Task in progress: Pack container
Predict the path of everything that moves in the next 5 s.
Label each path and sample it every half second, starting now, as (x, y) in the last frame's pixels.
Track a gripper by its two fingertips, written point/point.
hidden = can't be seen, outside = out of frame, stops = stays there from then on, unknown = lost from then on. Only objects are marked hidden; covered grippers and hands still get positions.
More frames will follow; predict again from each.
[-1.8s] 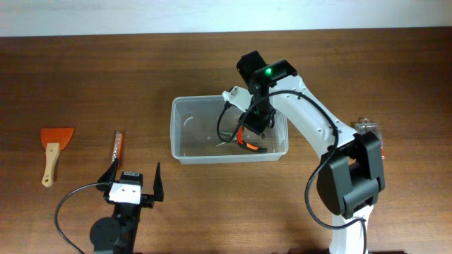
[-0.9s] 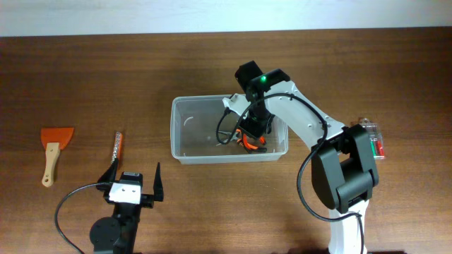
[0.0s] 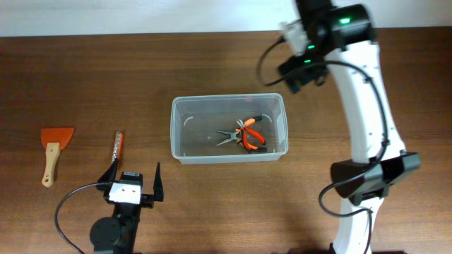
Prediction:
robot's right gripper: (296, 83)/(330, 64) (357, 76)/(399, 71) (374, 109)/(413, 110) (379, 118)/(415, 120) (364, 135)/(398, 137) (361, 136)/(394, 137) (358, 138)/(390, 139) (357, 137)/(389, 138) (355, 139)/(386, 140) stops

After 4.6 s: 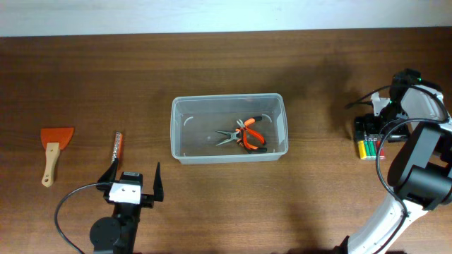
robot's right gripper: (355, 140)/(386, 141) (354, 140)/(385, 141) (354, 140)/(385, 141) (353, 142)/(384, 143) (353, 142)/(384, 143) (353, 142)/(384, 143) (353, 141)/(384, 142) (356, 141)/(380, 142) (358, 141)/(378, 142) (361, 141)/(376, 142) (365, 137)/(380, 138)

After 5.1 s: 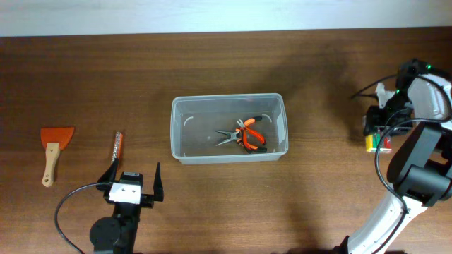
clear pack of colourful screwdrivers: (376, 133) (332, 122) (288, 111) (258, 110) (251, 125) (245, 136) (240, 139) (234, 143) stops
robot's right gripper: (367, 133)/(383, 134) (356, 93)/(373, 91) (291, 92)/(306, 83) (240, 117)/(249, 103) (242, 132)/(248, 119) (243, 141)/(249, 129) (242, 147)/(251, 129) (242, 148)/(257, 122) (267, 78)/(296, 52) (366, 52)/(420, 39) (376, 110)/(424, 106)

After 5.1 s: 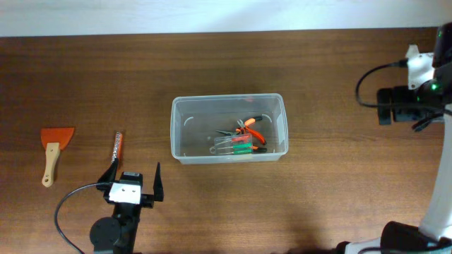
robot's left gripper: (118, 160)/(157, 164) (118, 160)/(157, 164) (118, 160)/(157, 164) (118, 160)/(157, 164) (114, 160)/(153, 163) (114, 160)/(153, 163) (110, 161)/(149, 162) (120, 157)/(160, 164) (106, 123)/(150, 135) (95, 111)/(141, 122) (87, 113)/(132, 119)
robot's right gripper: (380, 112)/(427, 111) (408, 117)/(450, 127) (397, 132)/(433, 144) stops

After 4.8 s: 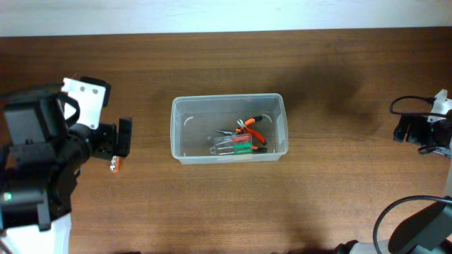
robot's left gripper: (86, 110)/(132, 120) (88, 125)/(130, 127) (81, 100)/(124, 104) (76, 97)/(117, 98) (78, 98)/(117, 99) (85, 120)/(121, 120) (90, 128)/(124, 127) (87, 148)/(120, 142) (73, 143)/(111, 138) (67, 142)/(106, 138) (81, 149)/(116, 145)

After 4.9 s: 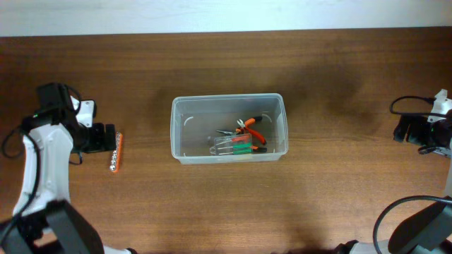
robot's left gripper: (77, 146)/(112, 142) (85, 148)/(118, 144) (88, 147)/(120, 144) (93, 150)/(125, 149) (93, 146)/(125, 145) (94, 146)/(126, 146) (97, 147)/(128, 147) (95, 148)/(127, 146) (97, 151)/(128, 149) (103, 150)/(124, 149) (108, 154)/(121, 154)

